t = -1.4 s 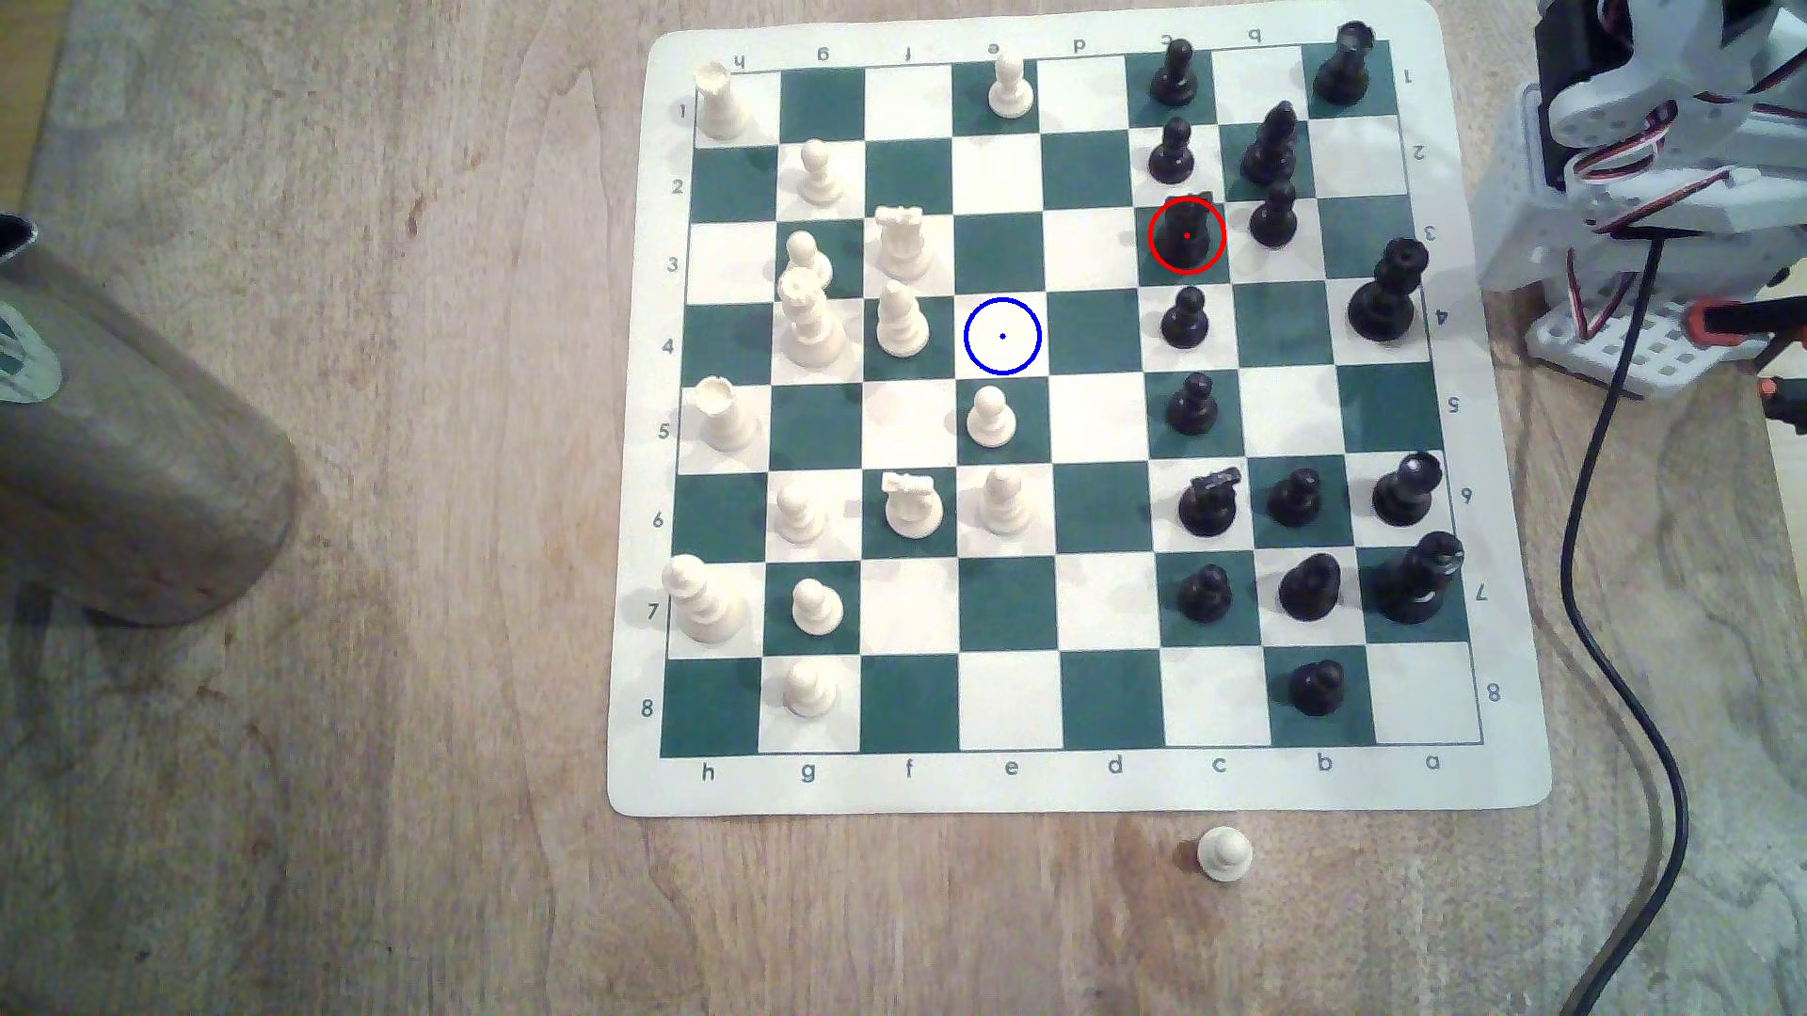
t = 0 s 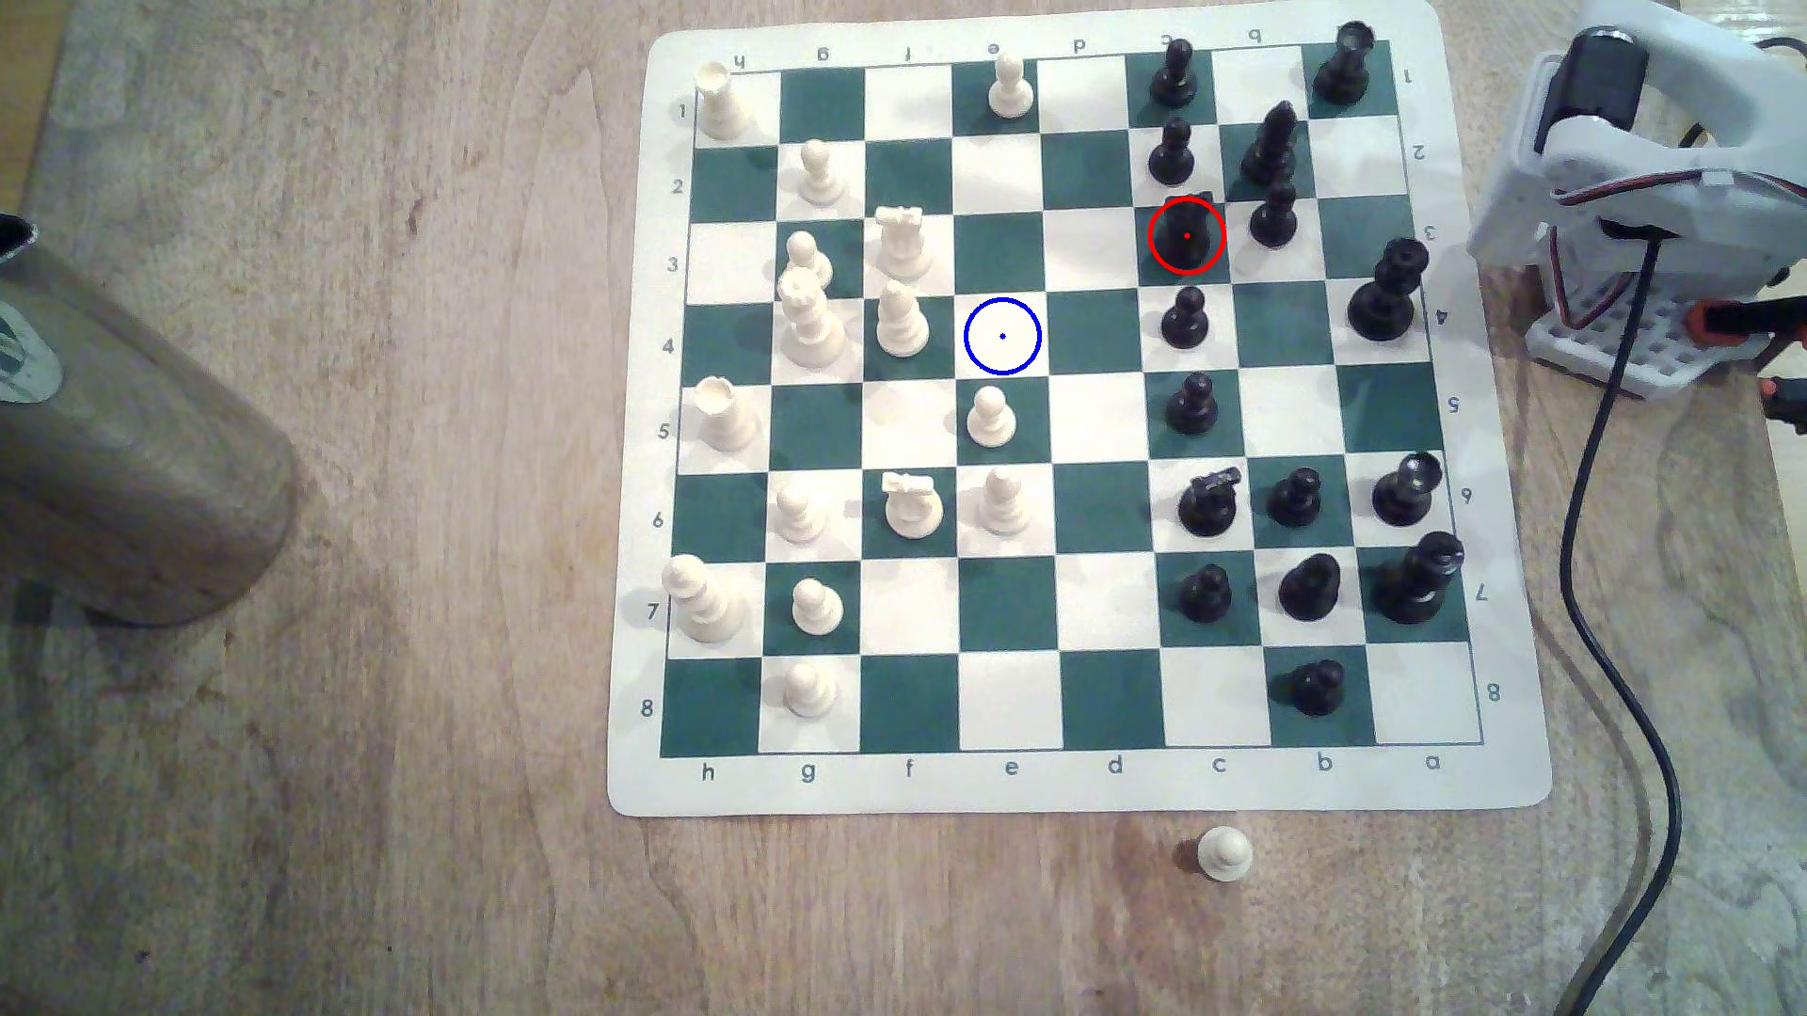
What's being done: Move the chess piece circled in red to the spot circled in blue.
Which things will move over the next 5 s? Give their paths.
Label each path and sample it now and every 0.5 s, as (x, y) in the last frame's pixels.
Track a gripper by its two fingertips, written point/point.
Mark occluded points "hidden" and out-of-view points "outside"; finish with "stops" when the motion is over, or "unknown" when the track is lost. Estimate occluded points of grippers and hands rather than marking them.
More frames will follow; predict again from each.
black knight chess piece: (1186, 229) (1186, 229) (1186, 229) (1186, 229) (1186, 229) (1186, 229) (1186, 227) (1186, 226) (1177, 197) (1135, 176) (1053, 259)
gripper: outside outside/(1257, 4) (1225, 86)/(1233, 139) (1223, 149)/(1233, 203) (1186, 155)/(1193, 200) (1167, 182)/(1176, 226) (1165, 193)/(1170, 220) (1168, 195)/(1169, 203) (1167, 195)/(1169, 203) (1136, 145)/(1137, 154) (1035, 258)/(1036, 266)

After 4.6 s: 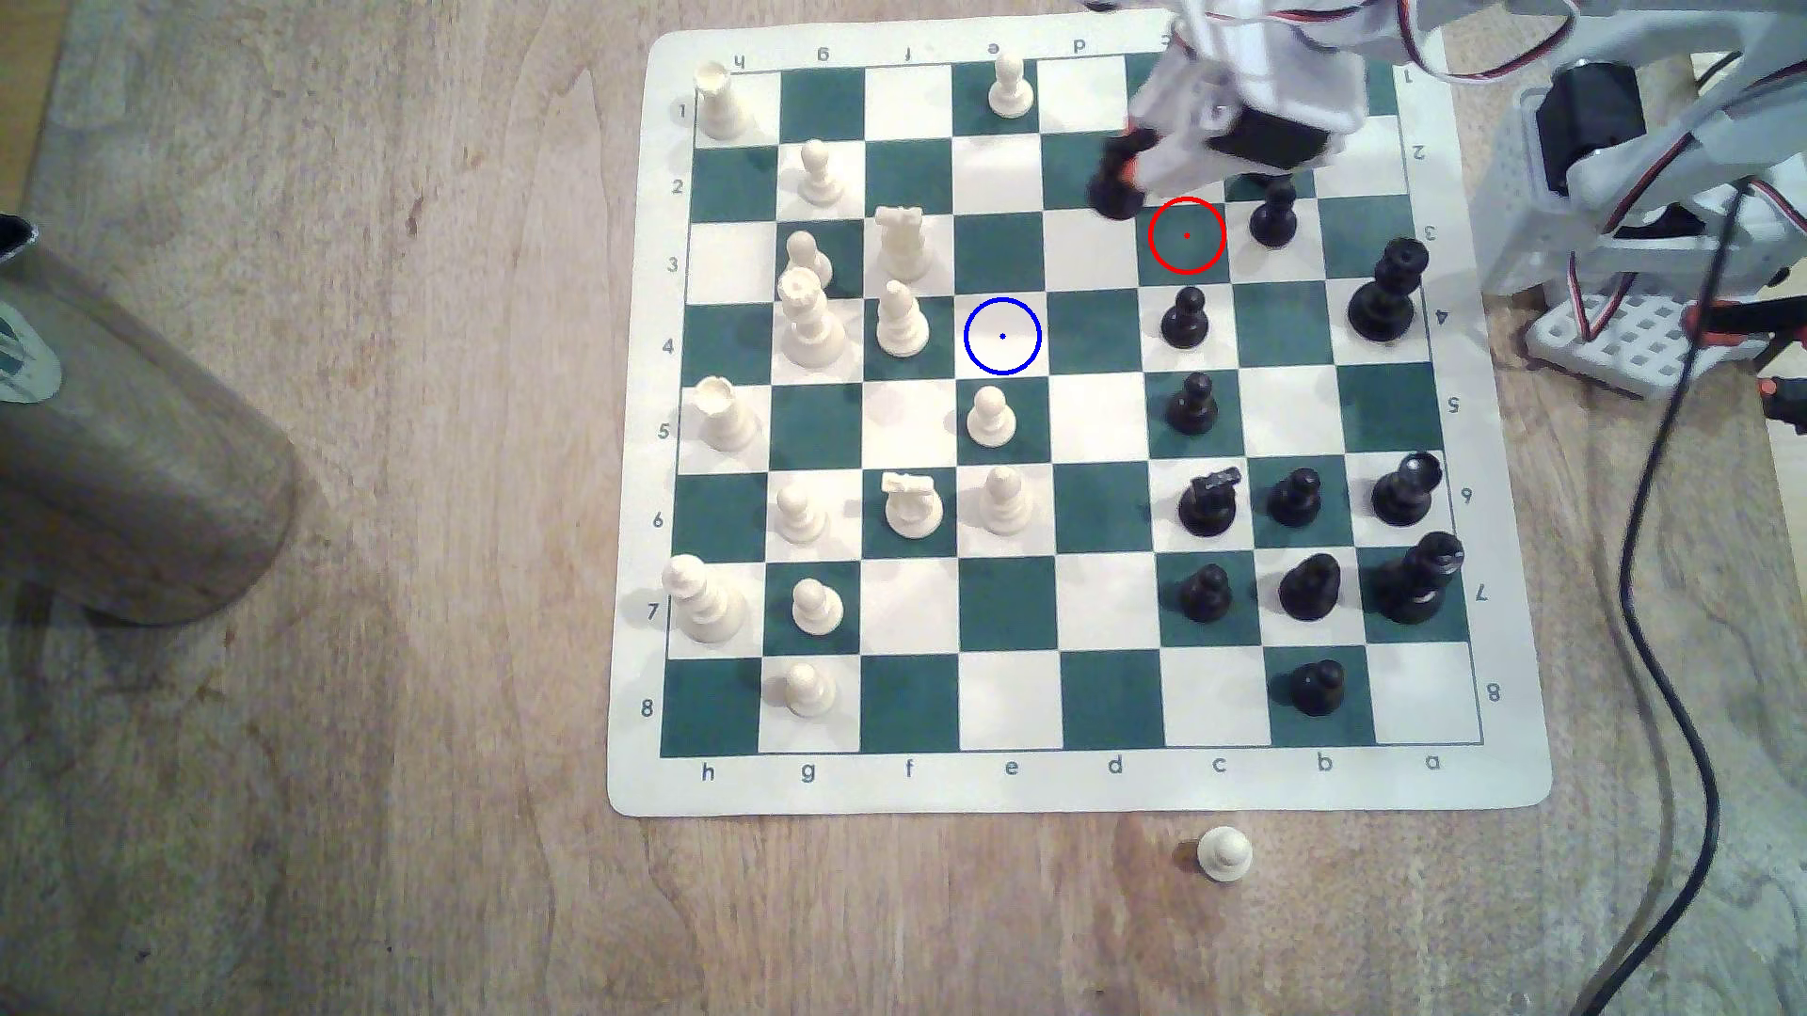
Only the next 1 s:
black knight chess piece: (1121, 178) (1036, 279) (997, 310)
gripper: (1115, 160)/(1117, 168) (1023, 270)/(1023, 278) (983, 300)/(983, 307)

